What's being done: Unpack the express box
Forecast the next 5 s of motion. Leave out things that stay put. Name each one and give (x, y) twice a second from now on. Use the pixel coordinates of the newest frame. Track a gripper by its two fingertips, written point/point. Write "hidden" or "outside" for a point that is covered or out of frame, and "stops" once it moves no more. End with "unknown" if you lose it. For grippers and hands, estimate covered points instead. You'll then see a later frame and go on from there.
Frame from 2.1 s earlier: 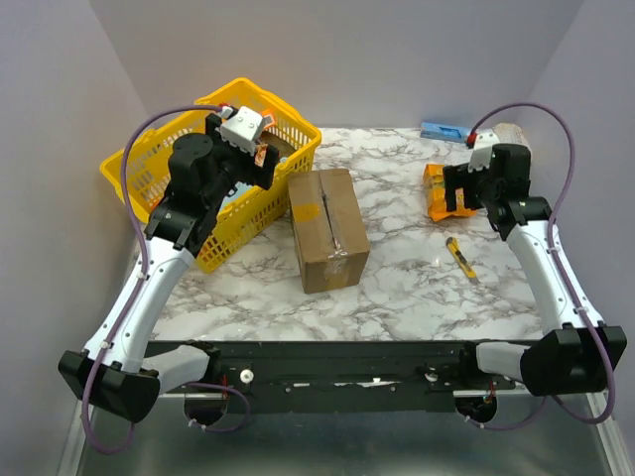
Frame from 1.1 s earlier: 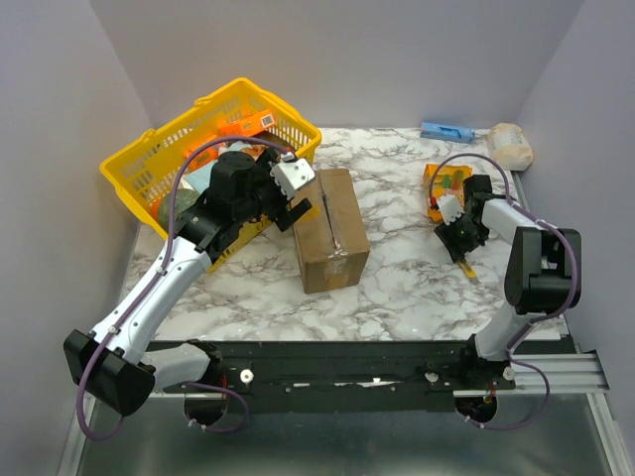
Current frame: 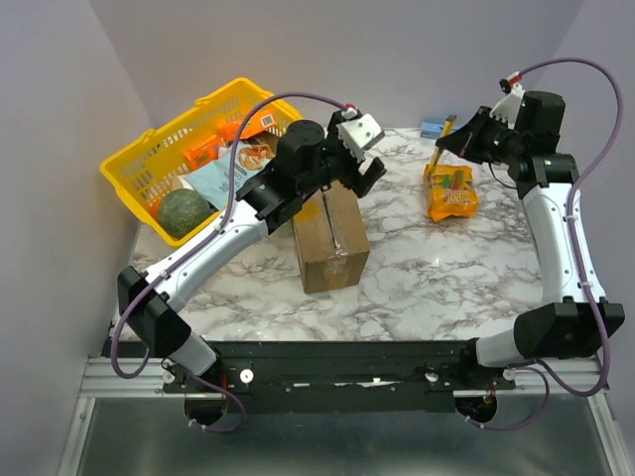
yellow utility knife: (440, 145) (439, 124) (437, 123) (434, 124) (415, 140) (369, 165) (366, 188) (375, 179) (378, 172) (381, 167) (384, 164)
robot's left gripper: (363, 141)/(385, 169) (406, 136)/(426, 157) (424, 135)/(439, 152) (418, 133)/(427, 141) (418, 144)/(418, 144) (359, 172)/(359, 172) (353, 195)/(353, 195) (363, 184)/(363, 184) (368, 178)/(368, 178) (371, 174)/(371, 174) (372, 173)/(372, 173)
robot's right gripper: (442, 143)/(442, 143) (441, 122)/(441, 122) (437, 124)/(437, 124) (433, 128)/(433, 128) (427, 133)/(432, 137) (429, 167)/(443, 145) (392, 207)/(392, 177) (377, 192)/(377, 169) (374, 187)/(374, 168) (372, 182)/(372, 170) (371, 172)/(372, 169)

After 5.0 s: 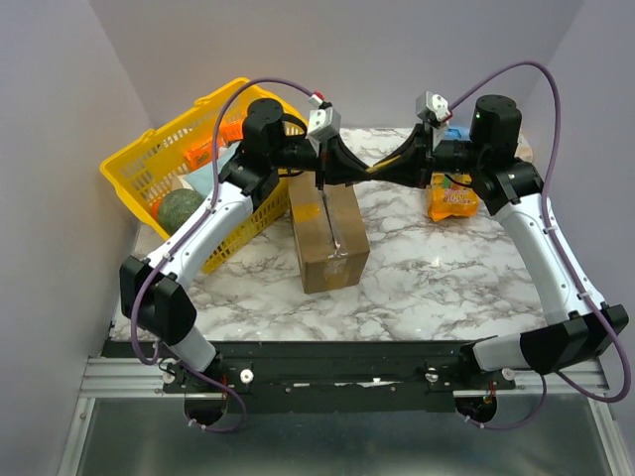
brown cardboard box: (328, 230) (328, 230) (328, 230) (336, 229) (345, 227) (349, 226) (368, 238) (384, 250) stops
yellow utility knife: (383, 166) (399, 147) (423, 148) (425, 150) (423, 155) (423, 158) (419, 166) (402, 182) (383, 189) (368, 191) (366, 188)
robot's left gripper: (372, 173)/(372, 173) (315, 193)/(316, 196) (289, 256)/(289, 256) (347, 267)/(347, 267) (329, 182)/(345, 204) (301, 183)/(326, 195) (314, 194)/(333, 207) (338, 215)/(353, 227) stops
robot's right gripper: (371, 172)/(372, 170) (396, 148)/(398, 146) (416, 146)/(419, 145) (420, 159)/(422, 158) (416, 158)/(418, 156) (417, 158)/(419, 156) (413, 169)/(416, 167) (388, 191)/(390, 189) (374, 195)/(376, 193) (358, 193)/(360, 191) (356, 191)/(358, 189)

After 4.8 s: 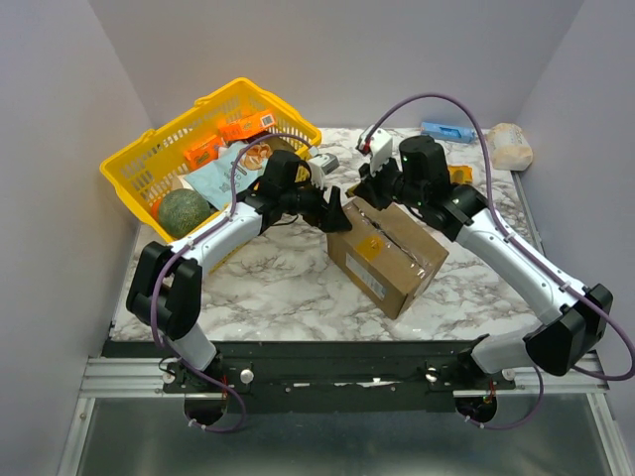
yellow utility knife: (366, 186) (367, 190) (369, 194) (373, 198) (379, 203) (384, 210) (393, 220) (406, 231) (421, 243) (420, 242) (413, 234)
robot's left gripper: (337, 216)/(352, 226) (337, 216)/(352, 226) (337, 216)/(351, 226) (337, 216)/(351, 225) (337, 216)/(351, 224) (337, 216)/(351, 224) (337, 216)/(351, 224) (337, 216)/(351, 223) (339, 216)/(353, 224) (340, 216)/(354, 223) (339, 215)/(341, 216)
robot's right gripper: (356, 189)/(358, 187) (357, 191)/(359, 189) (357, 193)/(359, 191) (364, 197)/(366, 194) (369, 202)/(371, 200) (374, 211)/(376, 209) (385, 221)/(387, 219) (400, 235)/(402, 233) (415, 241)/(417, 239) (412, 247)/(415, 245) (404, 236)/(406, 234)

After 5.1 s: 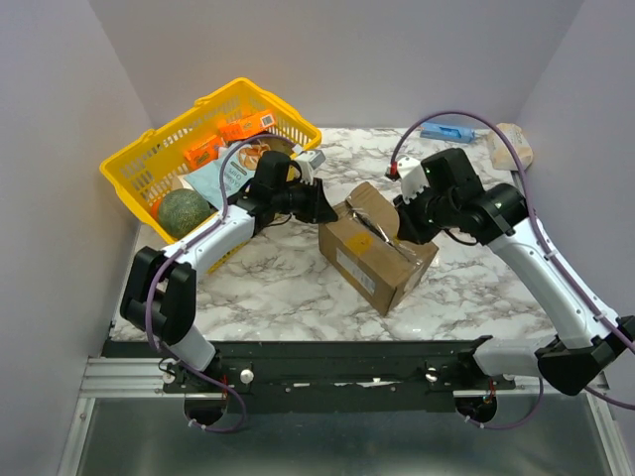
brown cardboard box: (377, 248) (369, 244) (368, 244) (368, 243) (365, 237) (365, 237) (366, 238) (366, 239) (369, 241) (365, 238) (365, 236)
yellow utility knife: (410, 230) (402, 228) (410, 237) (423, 247) (436, 244) (409, 226) (420, 237) (431, 248) (449, 255) (439, 243) (435, 231)
robot's left gripper: (333, 214)/(336, 215) (325, 212)/(328, 213) (323, 211)/(327, 212) (323, 211)/(326, 212) (319, 208)/(322, 208) (319, 208)/(322, 208) (319, 208)/(322, 209) (320, 209)/(323, 209) (321, 206)/(329, 209) (310, 198)/(320, 205) (316, 215)/(324, 224)
robot's right gripper: (401, 234)/(403, 232) (394, 231)/(396, 229) (403, 240)/(405, 238) (416, 248)/(418, 245) (434, 244)/(436, 242) (399, 226)/(401, 224) (405, 234)/(407, 231) (425, 253)/(427, 251) (451, 257)/(454, 255) (436, 250)/(438, 249) (429, 236)/(431, 234)

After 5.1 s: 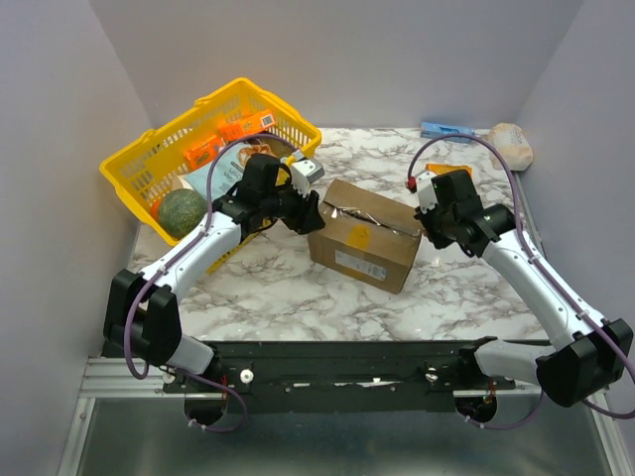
brown cardboard box: (365, 236) (375, 235) (352, 238) (349, 240) (345, 245) (339, 249) stops
yellow utility knife: (435, 229) (439, 216) (423, 210) (445, 203) (431, 213) (432, 221) (431, 214) (427, 213) (423, 209) (418, 205) (404, 198)
robot's left gripper: (318, 217)/(327, 225) (327, 230)/(334, 239) (355, 174)/(363, 190) (377, 182)/(386, 193) (379, 202)/(383, 208) (378, 203)/(382, 210) (404, 196)/(404, 208) (412, 211)/(412, 215) (413, 213)/(413, 215) (411, 203)/(411, 203) (390, 202)/(390, 202)
robot's right gripper: (431, 236)/(433, 234) (432, 217)/(435, 216) (411, 218)/(413, 217) (444, 204)/(446, 204) (433, 217)/(433, 217) (431, 225)/(432, 225) (436, 217)/(437, 216) (424, 219)/(425, 218) (423, 217)/(424, 215) (421, 202)/(423, 199) (421, 196)/(428, 179)

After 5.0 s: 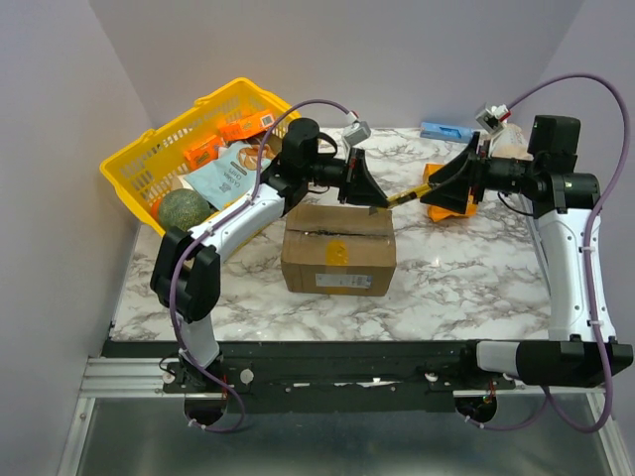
yellow utility knife: (403, 197) (413, 187) (415, 187) (416, 188) (419, 191) (429, 218) (432, 225) (433, 219) (433, 214) (429, 208) (425, 202)
robot's left gripper: (390, 202)/(390, 202) (400, 193)/(400, 193) (403, 194)/(403, 194) (404, 195)/(404, 195) (404, 189)/(404, 194) (381, 194)/(385, 209) (378, 199)/(383, 214) (384, 237)/(384, 258) (395, 212)/(399, 232) (388, 178)/(398, 194) (380, 189)/(388, 198)
robot's right gripper: (421, 196)/(428, 179) (419, 190)/(425, 176) (410, 198)/(412, 185) (410, 194)/(412, 187) (415, 188)/(417, 186) (432, 215)/(435, 214) (436, 221)/(438, 222) (436, 216)/(438, 217) (434, 211)/(435, 213) (430, 206)/(431, 207) (429, 199)/(430, 201)

